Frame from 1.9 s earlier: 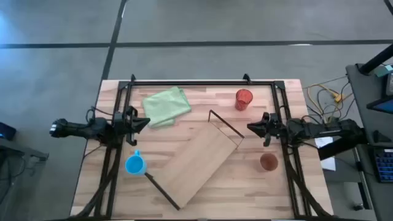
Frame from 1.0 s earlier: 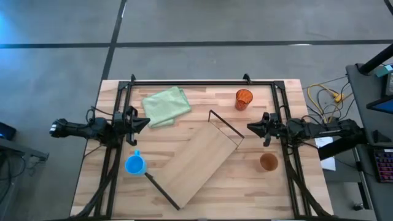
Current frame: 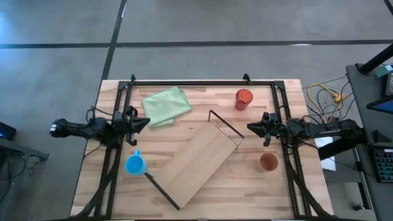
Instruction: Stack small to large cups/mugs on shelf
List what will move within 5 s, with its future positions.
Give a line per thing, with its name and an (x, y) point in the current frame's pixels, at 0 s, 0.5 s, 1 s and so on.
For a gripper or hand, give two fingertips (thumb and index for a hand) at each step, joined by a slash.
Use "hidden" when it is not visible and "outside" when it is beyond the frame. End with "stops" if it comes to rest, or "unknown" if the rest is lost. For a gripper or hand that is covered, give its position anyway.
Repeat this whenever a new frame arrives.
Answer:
robot's left gripper: (151, 120)/(151, 120) (151, 120)/(151, 120) (143, 111)/(143, 111) (132, 116)/(132, 116) (134, 137)/(134, 137) (129, 150)/(129, 150) (129, 153)/(130, 155) (130, 154)/(132, 157) (135, 156)/(136, 159) stops
robot's right gripper: (247, 126)/(247, 125) (247, 126)/(247, 125) (253, 117)/(253, 115) (275, 100)/(275, 98) (272, 94)/(272, 92) (273, 89)/(273, 86) (263, 94)/(263, 92) stops

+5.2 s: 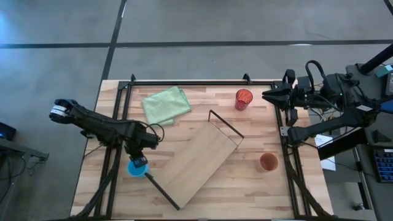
blue mug: (138, 166) (145, 161) (153, 155) (160, 162) (167, 172) (175, 183) stops
robot's left gripper: (135, 158)/(137, 161) (138, 160)/(138, 160) (146, 147)/(146, 147) (165, 160)/(165, 160) (174, 176)/(174, 176) (173, 177)/(173, 177) (172, 175)/(173, 178) (177, 173)/(178, 176) (177, 169)/(178, 172) (179, 164)/(180, 167) (188, 151)/(189, 154)
robot's right gripper: (262, 96)/(262, 94) (262, 96)/(262, 94) (262, 96)/(262, 94) (262, 96)/(262, 94) (262, 97)/(262, 94) (261, 98)/(261, 96) (260, 98)/(260, 96) (248, 105)/(248, 102) (240, 100)/(241, 98) (257, 104)/(257, 102) (259, 104)/(259, 102)

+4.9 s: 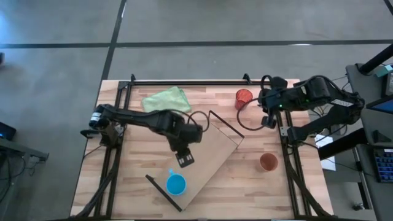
red translucent cup: (243, 99) (243, 99) (243, 99) (243, 99) (243, 99) (243, 99) (243, 99) (243, 100) (242, 100) (237, 99) (232, 98)
robot's left gripper: (185, 154)/(186, 157) (195, 139)/(195, 142) (195, 134)/(196, 137) stops
robot's right gripper: (258, 105)/(259, 103) (258, 100)/(259, 98) (244, 95)/(245, 94) (240, 101)/(241, 100) (240, 101)/(241, 100) (239, 102)/(240, 101) (238, 102)/(239, 101) (237, 103)/(238, 102) (237, 104)/(237, 104) (239, 99)/(239, 99) (244, 84)/(244, 84)

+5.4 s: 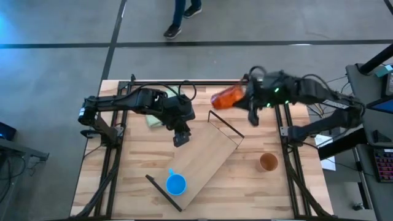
red translucent cup: (228, 98) (210, 126) (201, 146) (199, 153) (198, 155) (196, 156) (192, 155) (194, 153) (197, 155) stops
human hand: outside outside outside outside outside outside (46, 12)/(47, 23) (45, 33)/(48, 42) (14, 17)/(10, 30) outside outside
robot's left gripper: (190, 131)/(191, 134) (174, 123)/(175, 127) stops
robot's right gripper: (233, 105)/(233, 105) (213, 134)/(213, 134) (208, 154)/(208, 154) (207, 157)/(207, 157) (203, 160)/(203, 160) (201, 161)/(200, 158) (195, 161)/(193, 158) (196, 163)/(195, 160) (200, 167)/(199, 164) (200, 165)/(199, 162) (226, 151)/(226, 148)

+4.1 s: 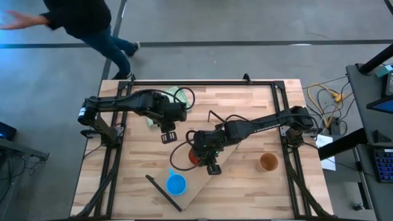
brown cup: (267, 163) (267, 163) (267, 163) (267, 163) (267, 163) (267, 163) (267, 163) (267, 163) (263, 162) (248, 158) (228, 152)
human hand: (7, 12)/(1, 26) outside outside outside (9, 52)/(10, 60) (22, 50)/(26, 56) (45, 47)/(52, 50) outside outside outside (219, 42)/(215, 46)
robot's right gripper: (199, 167)/(198, 163) (202, 160)/(201, 157) (229, 151)/(229, 147) (251, 147)/(251, 145) (260, 154)/(261, 152) (264, 154)/(265, 152) (265, 154)/(266, 152) (267, 155)/(268, 152) (267, 154)/(267, 153) (254, 157)/(254, 157) (236, 145)/(236, 145)

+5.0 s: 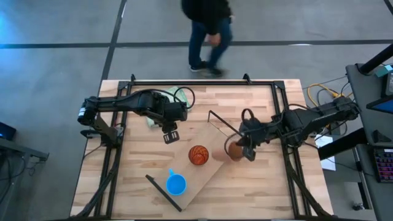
brown cup: (228, 152) (226, 149) (223, 146) (220, 143) stops
robot's left gripper: (174, 123)/(175, 126) (174, 123)/(175, 126) (175, 123)/(176, 126) (174, 123)/(175, 127) (170, 124)/(170, 127) (170, 124)/(170, 127) (170, 123)/(170, 127) (169, 124)/(170, 127) (161, 122)/(162, 126) (141, 108)/(141, 111) (142, 109)/(142, 112)
robot's right gripper: (236, 145)/(236, 145) (233, 130)/(233, 130) (228, 130)/(228, 130) (222, 133)/(222, 133) (221, 134)/(221, 134) (220, 134)/(221, 132) (219, 131)/(219, 128) (222, 118)/(222, 115) (236, 111)/(236, 108) (253, 109)/(253, 106) (253, 115)/(253, 112)

